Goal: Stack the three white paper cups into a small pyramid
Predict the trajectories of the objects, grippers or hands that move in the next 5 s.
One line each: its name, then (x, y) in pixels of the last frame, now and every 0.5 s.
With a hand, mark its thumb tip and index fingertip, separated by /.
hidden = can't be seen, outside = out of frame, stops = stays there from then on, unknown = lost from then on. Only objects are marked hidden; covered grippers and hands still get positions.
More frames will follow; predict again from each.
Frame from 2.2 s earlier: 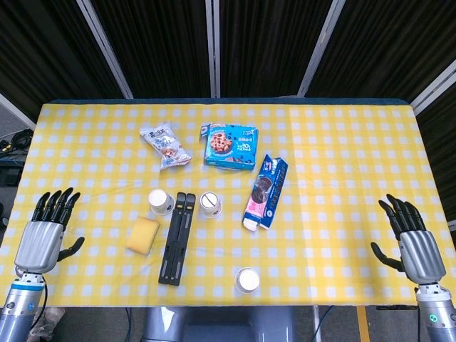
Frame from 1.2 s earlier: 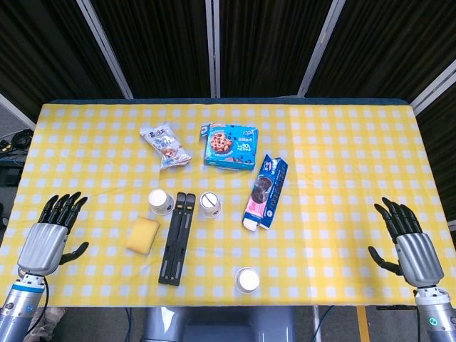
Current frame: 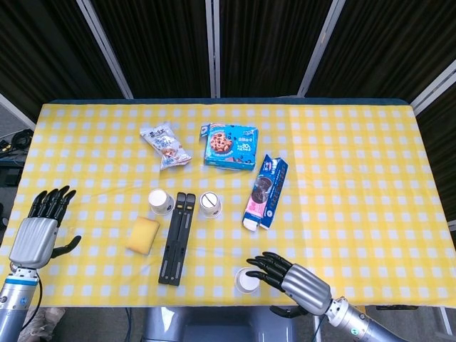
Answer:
white paper cup: (247, 280) (247, 280) (247, 280) (247, 280) (247, 280) (249, 282) (251, 273) (249, 250) (244, 228) (238, 217) (236, 211)
right robot hand: (271, 308)/(247, 274) (265, 304)/(241, 270) (260, 298)/(237, 267) (259, 294)/(239, 267) (258, 293)/(240, 267) (258, 292)/(243, 271) (260, 283)/(246, 263) (257, 260)/(244, 240) (250, 237)/(239, 217) (243, 225)/(234, 205) (240, 219)/(231, 198)

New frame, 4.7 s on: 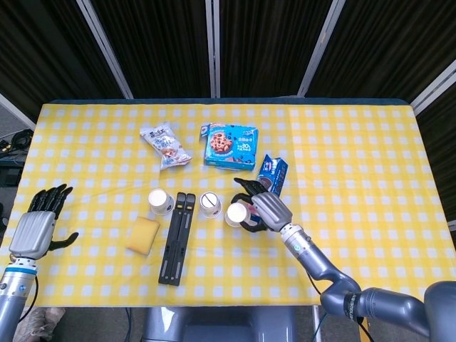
white paper cup: (237, 215) (235, 208) (234, 208) (232, 207) stops
left robot hand: (77, 234)/(72, 188) (77, 234)/(73, 188) (77, 234)/(73, 188) (77, 234)/(72, 188) (76, 234)/(71, 189) (76, 234)/(71, 189) (76, 234)/(71, 188) (79, 234)/(75, 189) (90, 219)/(93, 174) (121, 203)/(133, 168) (143, 207)/(156, 178)
right robot hand: (241, 223)/(232, 202) (239, 216)/(231, 196) (237, 215)/(229, 196) (236, 214)/(228, 196) (235, 213)/(227, 195) (235, 214)/(227, 184) (273, 214)/(267, 177) (338, 227)/(340, 187) (364, 233)/(371, 193) (373, 230)/(382, 190) (376, 229)/(386, 189)

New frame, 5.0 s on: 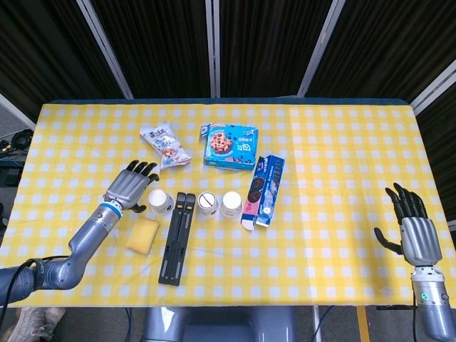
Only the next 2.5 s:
white paper cup: (161, 202) (161, 202) (165, 200) (192, 188) (219, 194) (223, 197)
left robot hand: (145, 207)/(157, 179) (151, 208)/(161, 185) (157, 207)/(168, 189) (182, 195)/(196, 176) (210, 202)/(224, 183) (216, 204)/(232, 182)
right robot hand: (376, 229)/(386, 189) (376, 228)/(387, 188) (378, 228)/(388, 188) (386, 224)/(400, 184) (391, 223)/(407, 183) (392, 223)/(408, 183)

